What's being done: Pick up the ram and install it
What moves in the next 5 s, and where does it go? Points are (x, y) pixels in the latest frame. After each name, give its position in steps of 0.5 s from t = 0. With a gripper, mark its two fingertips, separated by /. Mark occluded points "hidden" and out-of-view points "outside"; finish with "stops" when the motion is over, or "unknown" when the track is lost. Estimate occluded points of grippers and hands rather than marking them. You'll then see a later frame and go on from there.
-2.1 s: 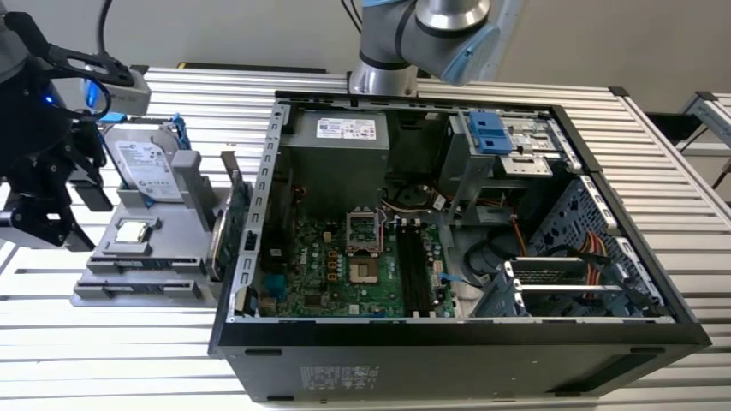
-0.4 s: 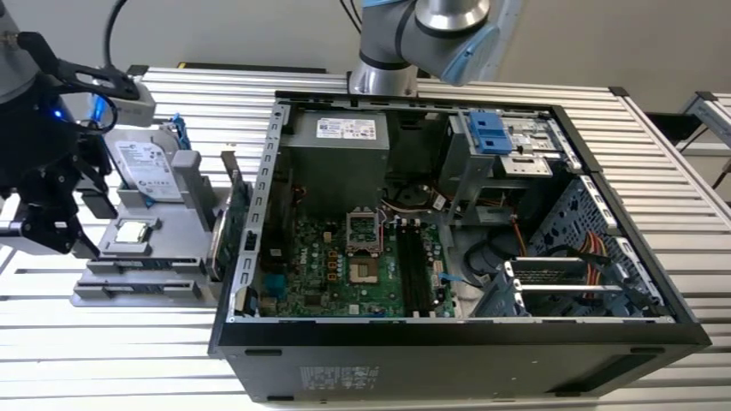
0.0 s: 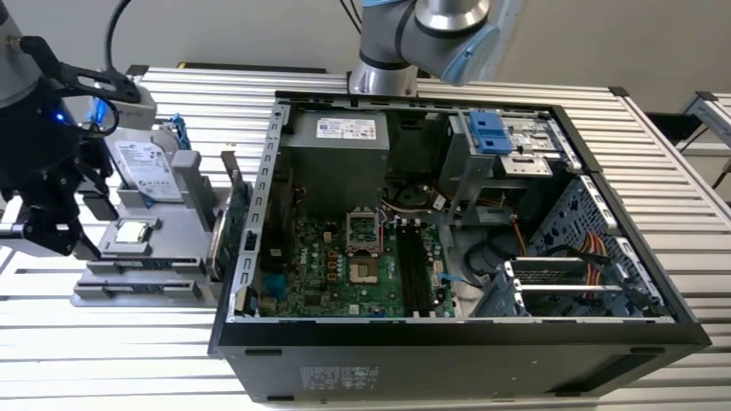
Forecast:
gripper: (110, 199)/(78, 266) (111, 201)/(80, 268) (113, 204)/(82, 270) (114, 206)/(83, 272) (116, 208)/(85, 274) (117, 210)/(87, 276) (119, 213)/(89, 279) (120, 216)/(91, 281) (122, 218)/(94, 283) (124, 220)/(96, 285) (125, 223)/(98, 288)

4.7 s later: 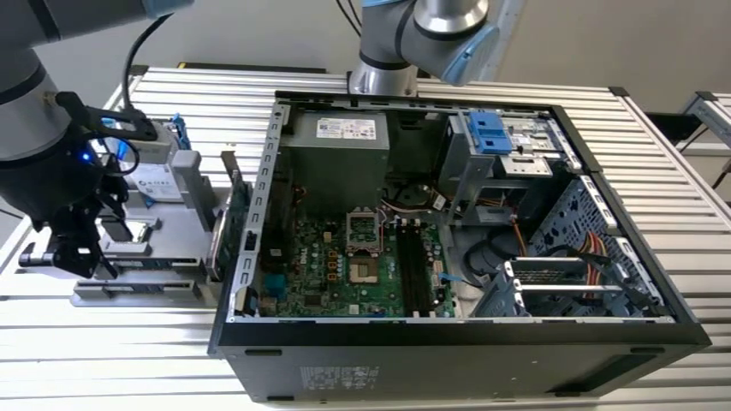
gripper: (124, 221)/(97, 286) (126, 224)/(99, 289) (128, 227)/(100, 291) (130, 229)/(102, 293) (131, 231)/(104, 295) (133, 233)/(106, 297) (134, 236)/(108, 299) (136, 238)/(110, 301) (137, 240)/(111, 303) stops

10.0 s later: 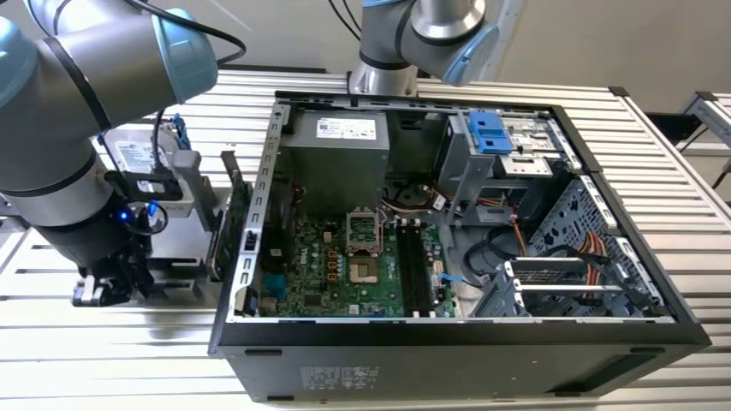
gripper: (149, 257)/(125, 317) (149, 257)/(125, 317) (142, 290)/(142, 290) (142, 290)/(142, 290) (141, 290)/(141, 290) (142, 290)/(142, 290) (141, 290)/(141, 290) (141, 289)/(141, 289) (139, 287)/(139, 287) stops

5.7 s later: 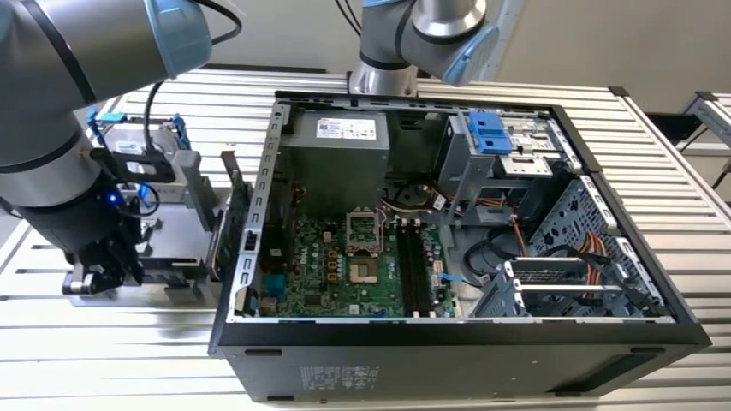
RAM stick: (130, 277) (129, 275) (127, 273) (126, 271) (125, 269) (124, 267) (122, 265) (121, 263) (120, 260) stops
gripper: (134, 280)/(134, 280) (133, 279)/(133, 279) (132, 277)/(132, 277) (130, 275)/(130, 275) (128, 273)/(128, 273) (127, 270)/(127, 270) (125, 268)/(125, 268) (123, 266)/(123, 266) (121, 264)/(121, 264) stops

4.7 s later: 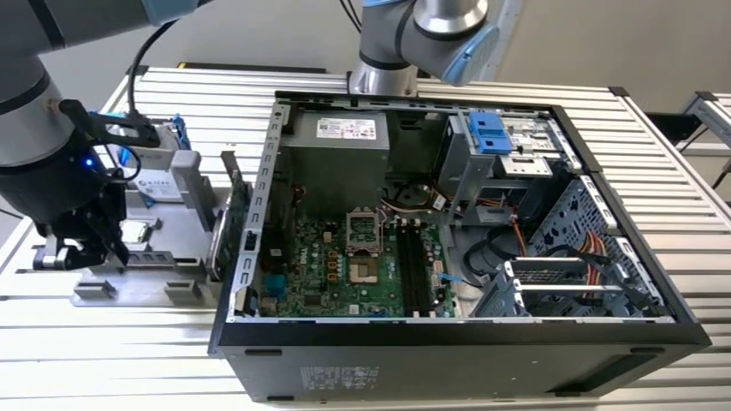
RAM stick: (118, 258) (116, 256) (114, 253) (113, 251) (112, 249) (110, 246) (108, 243) (106, 239) (105, 236) (103, 233) (102, 229)
gripper: (119, 261)/(119, 261) (118, 259)/(118, 259) (116, 257)/(116, 257) (114, 254)/(114, 254) (112, 252)/(112, 252) (110, 249)/(110, 249) (108, 246)/(108, 246) (105, 243)/(105, 243) (103, 240)/(103, 240) (101, 237)/(101, 237) (99, 234)/(99, 234)

